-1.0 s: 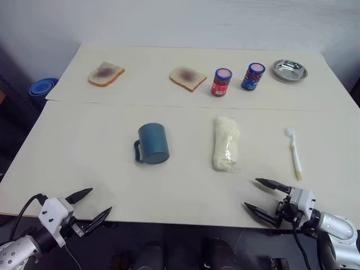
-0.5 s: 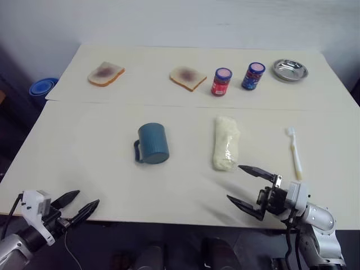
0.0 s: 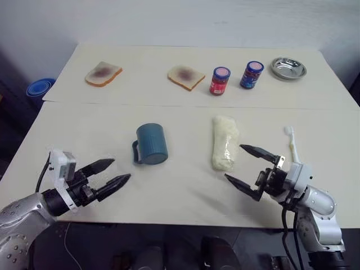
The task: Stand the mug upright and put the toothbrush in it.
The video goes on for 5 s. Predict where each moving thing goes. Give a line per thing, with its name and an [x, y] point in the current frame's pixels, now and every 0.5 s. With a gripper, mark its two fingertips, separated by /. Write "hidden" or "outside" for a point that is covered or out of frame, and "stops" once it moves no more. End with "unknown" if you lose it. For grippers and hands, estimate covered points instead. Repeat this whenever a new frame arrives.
blue mug: [152, 143] [152, 143] [152, 143] [152, 143] [152, 143] [152, 143] [152, 143] [152, 143] [156, 146] [165, 142] [186, 130]
cream-colored plastic packet: [226, 144] [226, 144] [230, 143] [245, 132] [323, 135] [333, 140] [335, 144] stops
left gripper: [115, 160]/[131, 174] [133, 157]/[145, 183] [134, 160]/[147, 186] [132, 164]/[146, 190] [122, 163]/[136, 186] [99, 170]/[116, 186] [73, 175]/[92, 181] [128, 148]/[130, 150] [141, 146]/[141, 149] [157, 136]/[156, 141] [173, 114]/[176, 117]
right gripper: [239, 145]/[224, 174] [256, 146]/[242, 161] [224, 148]/[222, 149] [242, 137]/[241, 138] [319, 139]/[318, 141] [315, 142]/[314, 149] [238, 154]/[230, 181] [236, 152]/[227, 181] [243, 151]/[233, 180] [253, 155]/[240, 182] [258, 155]/[244, 182]

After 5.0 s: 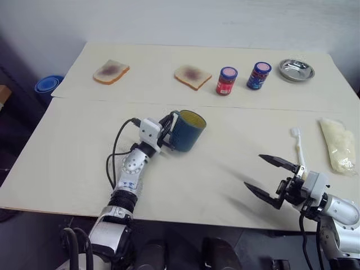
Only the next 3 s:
blue mug: [186, 130] [185, 141] [179, 141] stops
white and yellow toothbrush: [295, 152] [295, 152] [295, 152] [297, 152] [293, 146] [247, 118] [191, 107]
left gripper: [173, 114]/[176, 117] [148, 132]/[165, 149] [135, 162]/[142, 189] [140, 155]/[149, 182] [139, 156]/[150, 183] [135, 152]/[148, 178] [135, 149]/[149, 172]
right gripper: [258, 155]/[244, 182] [263, 161]/[247, 187] [328, 179]/[303, 195] [308, 140]/[289, 149] [287, 143]/[285, 145] [246, 119]/[242, 122] [193, 101]/[185, 110]

